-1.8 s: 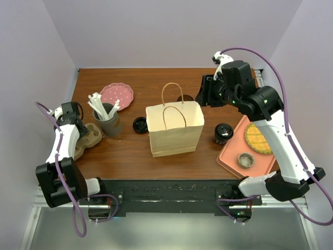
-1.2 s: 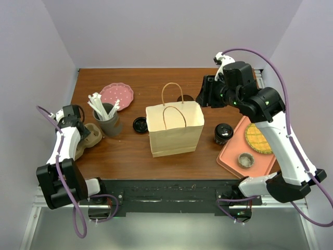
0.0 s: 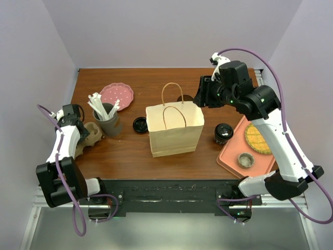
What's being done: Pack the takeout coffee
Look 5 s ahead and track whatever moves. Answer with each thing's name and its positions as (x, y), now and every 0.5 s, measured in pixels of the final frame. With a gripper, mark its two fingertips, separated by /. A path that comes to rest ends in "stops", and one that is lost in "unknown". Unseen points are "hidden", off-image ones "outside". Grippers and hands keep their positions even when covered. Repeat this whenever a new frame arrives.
brown pulp cup carrier: (83, 141) (84, 142) (83, 139) (82, 136) (82, 139) (82, 139) (82, 139) (81, 138) (77, 130) (72, 117) (71, 101)
robot's left gripper: (75, 144)/(82, 138) (76, 144)/(82, 138) (74, 139)/(80, 135) (73, 139)/(80, 134) (73, 136)/(78, 131) (74, 142)/(84, 134) (75, 142)/(84, 135) (75, 143)/(82, 137) (73, 138)/(80, 133) (66, 124)/(73, 120) (69, 103)/(75, 99)
robot's right gripper: (194, 100)/(204, 99) (194, 100)/(203, 99) (192, 100)/(202, 100) (192, 100)/(201, 100) (191, 100)/(200, 100) (190, 100)/(199, 100) (190, 100)/(199, 100) (189, 100)/(198, 100) (188, 100)/(197, 100) (187, 100)/(197, 100) (194, 102)/(203, 101)

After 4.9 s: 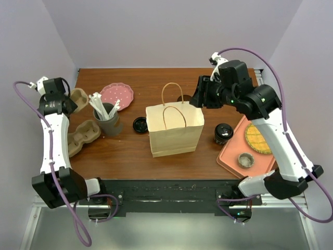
brown pulp cup carrier: (68, 107) (82, 84) (102, 87) (110, 90) (136, 89) (149, 93) (162, 98) (167, 104) (167, 106) (169, 115) (166, 115)
paper bag with handles: (175, 129) (175, 129) (175, 129) (175, 129) (175, 129) (175, 129) (175, 129) (175, 129) (174, 130) (171, 130) (168, 130)
robot's left gripper: (64, 113)/(70, 108) (73, 84)/(80, 79) (97, 93)/(102, 88) (105, 95)/(109, 90) (132, 95)/(136, 90) (150, 97)/(154, 92) (155, 103)/(160, 98) (163, 109)/(169, 104) (162, 111)/(168, 106) (164, 119)/(171, 115) (162, 120)/(169, 116)
robot's right gripper: (191, 101)/(200, 101) (194, 106)/(204, 106) (179, 111)/(187, 104) (172, 118)/(177, 106) (172, 117)/(178, 103) (169, 116)/(171, 111) (175, 122)/(175, 122) (175, 123)/(175, 123) (177, 131)/(177, 131) (178, 130)/(178, 130) (178, 134)/(178, 130)

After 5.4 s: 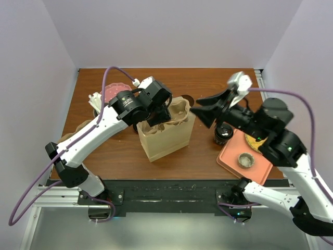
brown pulp cup carrier: (165, 116) (164, 117) (162, 118) (161, 117) (160, 118) (160, 119) (159, 120) (158, 126) hidden hidden hidden
paper bag with handles: (166, 130) (165, 130) (163, 130) (162, 130) (163, 129) (159, 131) stops
robot's left gripper: (162, 121)/(169, 118) (161, 121)/(168, 119) (158, 122)/(165, 121) (156, 121)/(164, 119) (154, 121)/(162, 119) (156, 122)/(163, 120) (155, 123)/(162, 121) (152, 124)/(163, 122) (152, 118)/(168, 115) (136, 106)/(156, 104) (126, 110)/(147, 110)
robot's right gripper: (190, 107)/(195, 100) (187, 95)/(194, 93) (186, 107)/(190, 106) (187, 115)/(188, 114) (190, 118)/(190, 118) (188, 119)/(190, 119) (189, 115)/(194, 115) (189, 113)/(193, 113) (190, 114)/(194, 114) (183, 114)/(189, 113) (180, 117)/(186, 116)

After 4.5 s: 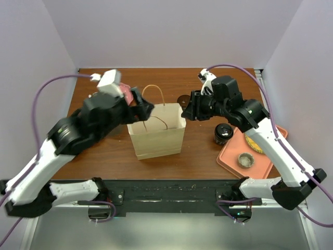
paper bag with handles: (157, 131) (157, 132) (158, 130) (158, 129) (162, 134) (163, 135) (161, 135) (161, 137) (159, 141) (159, 145) (160, 145)
robot's left gripper: (132, 107)/(153, 105) (126, 111)/(147, 111) (114, 122)/(129, 121) (136, 126)/(136, 126) (132, 121)/(145, 122) (134, 122)/(141, 122) (136, 121)/(136, 121) (138, 123)/(138, 123) (136, 127)/(136, 127) (134, 128)/(134, 128) (136, 130)/(136, 130)
robot's right gripper: (182, 114)/(188, 114) (180, 117)/(186, 117) (181, 117)/(183, 117) (180, 115)/(180, 115) (186, 115)/(191, 116) (189, 113)/(197, 113) (196, 114)/(204, 115) (213, 110)/(224, 112) (215, 124)/(232, 127) (212, 131)/(230, 135) (216, 127)/(232, 132)

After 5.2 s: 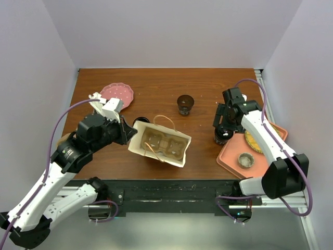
paper bag with handles: (160, 143) (160, 143) (161, 142) (162, 141) (163, 140) (163, 140) (165, 139) (164, 140) (166, 144) (164, 147) (166, 149)
dark coffee cup with black lid: (223, 134) (223, 134) (224, 134) (220, 120) (214, 102) (191, 89) (172, 111) (166, 131) (165, 140) (167, 142) (170, 143)
robot's left gripper: (136, 130)/(136, 130) (136, 131)/(136, 131) (136, 131)/(136, 131) (136, 128)/(136, 128) (132, 131)/(138, 131) (132, 128)/(138, 128) (141, 122)/(141, 122) (142, 125)/(142, 125) (142, 128)/(142, 128) (142, 134)/(142, 134) (142, 136)/(142, 136)
robot's right gripper: (218, 127)/(235, 131) (217, 126)/(233, 129) (218, 127)/(233, 130) (219, 126)/(233, 127) (211, 97)/(226, 97) (196, 85)/(210, 79) (174, 112)/(184, 99) (165, 139)/(173, 122) (163, 144)/(169, 127) (162, 154)/(166, 138) (168, 156)/(170, 139)

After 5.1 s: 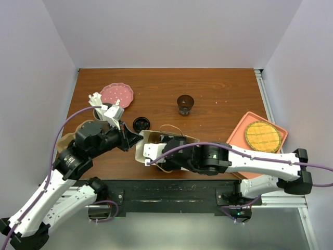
dark coffee cup with black lid: (169, 143) (169, 144) (169, 145) (171, 143) (174, 142) (174, 142) (174, 142) (175, 143) stops
robot's left gripper: (143, 136)/(143, 136) (142, 138)/(142, 138) (140, 139)/(140, 139) (142, 133)/(142, 133) (144, 135)/(144, 135) (144, 135)/(144, 135) (145, 132)/(145, 132) (139, 134)/(144, 138) (144, 142)/(145, 143) stops
robot's right gripper: (167, 156)/(169, 140) (168, 158)/(169, 142) (172, 157)/(173, 142) (177, 152)/(178, 137) (178, 150)/(180, 135) (179, 149)/(179, 134) stops

